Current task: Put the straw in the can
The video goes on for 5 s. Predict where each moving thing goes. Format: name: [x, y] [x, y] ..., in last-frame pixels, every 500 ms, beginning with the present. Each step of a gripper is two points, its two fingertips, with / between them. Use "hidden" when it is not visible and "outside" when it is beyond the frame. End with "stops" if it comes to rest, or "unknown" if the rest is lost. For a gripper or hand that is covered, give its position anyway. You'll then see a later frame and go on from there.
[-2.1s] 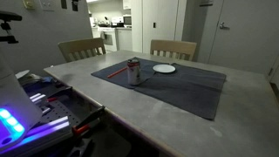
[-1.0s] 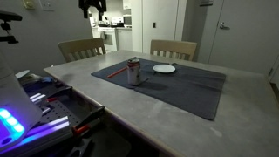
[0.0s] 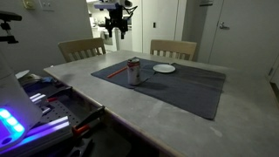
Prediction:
gripper: [123, 39]/[111, 37] [125, 47]/[114, 46] [128, 54]/[117, 54] [130, 59]/[120, 58] [130, 63]/[120, 62] [129, 65]/[119, 64] [128, 65]/[119, 65] [128, 66]/[121, 65] [129, 68]/[122, 67] stops

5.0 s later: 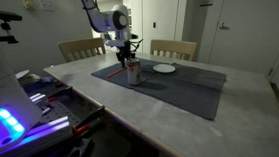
orange patterned straw: [120, 71] [121, 71] [122, 70] [124, 63] [127, 56] [131, 49] [136, 42] [139, 35] [142, 29] [143, 27] [144, 24]
gripper: [130, 68]/[124, 68] [128, 68]/[127, 68] [128, 68]/[127, 68] [129, 65]/[128, 65] [132, 56]/[131, 56] [138, 45]/[136, 45] [142, 38]/[141, 38] [146, 29]/[145, 29] [150, 21]/[149, 22] [150, 18]/[149, 19] [150, 19]/[149, 19]

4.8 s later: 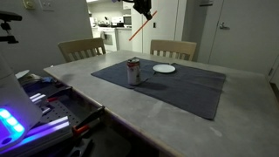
orange patterned straw: [143, 26] [145, 22] [147, 19] [144, 17] [139, 16] [136, 19] [136, 21] [139, 23] [142, 30] [142, 36] [141, 38]
gripper: [150, 19]/[149, 19] [151, 18]/[149, 18] [153, 11]/[152, 11] [150, 8]/[149, 9] [147, 2]/[147, 3] [143, 5]/[142, 6] [143, 8]/[142, 8] [144, 10]/[144, 10] [147, 19]/[147, 20] [147, 26]/[146, 26] [146, 27]/[146, 27]

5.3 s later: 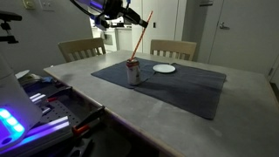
orange patterned straw: [141, 38] [142, 36] [141, 37] [141, 37] [141, 36] [141, 36] [140, 39] [138, 43] [135, 49] [129, 53] [131, 53]
white and red soda can: [133, 72] [134, 72] [133, 72] [133, 72] [133, 72] [134, 72] [134, 72] [133, 73] [133, 74] [128, 74] [129, 75]
gripper: [146, 26]/[145, 26] [147, 24]/[146, 25] [146, 25]/[146, 25] [145, 26]/[145, 26] [145, 25]/[145, 25] [146, 24]/[146, 24] [146, 25]/[145, 25] [144, 30]/[144, 30] [142, 35]/[142, 35] [137, 37]/[137, 38] [138, 37]/[138, 38]

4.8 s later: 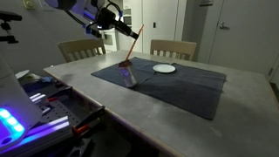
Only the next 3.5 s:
orange patterned straw: [129, 54] [133, 52] [136, 51] [136, 55] stops
gripper: [137, 38]/[137, 38] [141, 36]/[140, 37] [143, 36]/[143, 36] [143, 35]/[143, 36] [142, 32]/[141, 35] [143, 25]/[142, 30] [144, 10]/[142, 20] [136, 5]/[132, 16]

